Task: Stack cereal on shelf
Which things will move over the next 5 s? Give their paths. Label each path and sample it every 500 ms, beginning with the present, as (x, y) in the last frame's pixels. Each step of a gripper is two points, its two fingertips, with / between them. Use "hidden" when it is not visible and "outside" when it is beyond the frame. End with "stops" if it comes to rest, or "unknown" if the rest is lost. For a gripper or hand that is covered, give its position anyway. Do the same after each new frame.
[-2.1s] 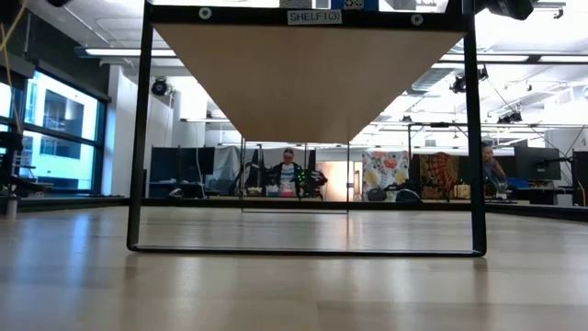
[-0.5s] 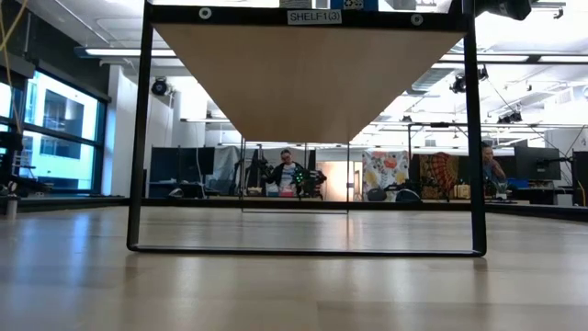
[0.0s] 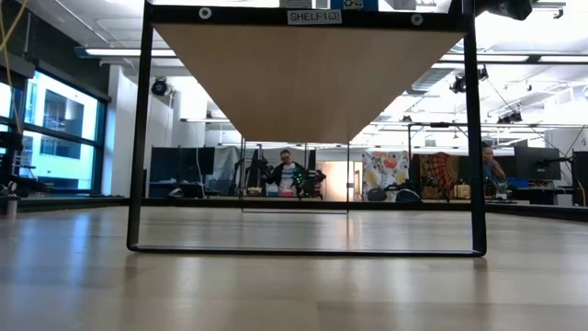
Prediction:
robot's left gripper: outside outside outside outside outside outside outside outside outside outside (190, 13)/(190, 13)

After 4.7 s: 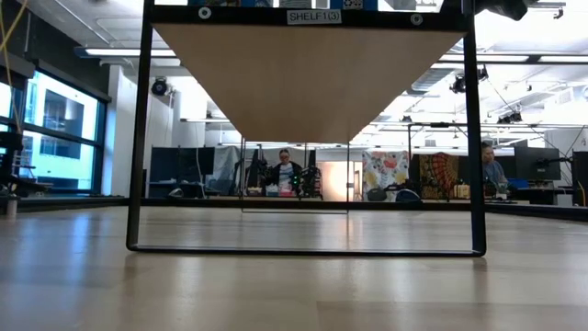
blue cereal box: (231, 2) (237, 2) (243, 2) (249, 2) (254, 2) (254, 2) (257, 2) (261, 2) (268, 2) stops
robot's left gripper: outside (200, 31)/(200, 31) (206, 65)/(206, 65) (228, 68)/(228, 68) (188, 78)/(188, 78) (216, 76)/(216, 76) (245, 83)/(245, 83) (240, 63)/(240, 63) (238, 32)/(238, 32) outside (188, 15)/(188, 15)

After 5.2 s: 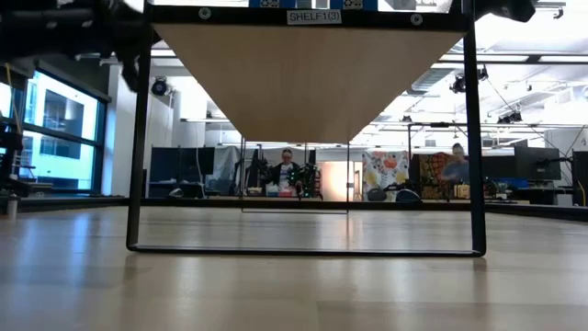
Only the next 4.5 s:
robot's left gripper: (178, 25)/(178, 25) (161, 54)/(161, 54) (158, 62)/(158, 61) (157, 62)/(157, 62) (153, 78)/(153, 78) (152, 77)/(152, 77) (142, 69)/(142, 69) stops
robot's right gripper: (438, 53)/(438, 53) (462, 61)/(462, 61) (472, 58)/(472, 58) (471, 61)/(471, 61) (472, 111)/(472, 111) (462, 93)/(462, 93) (462, 99)/(462, 99) stops

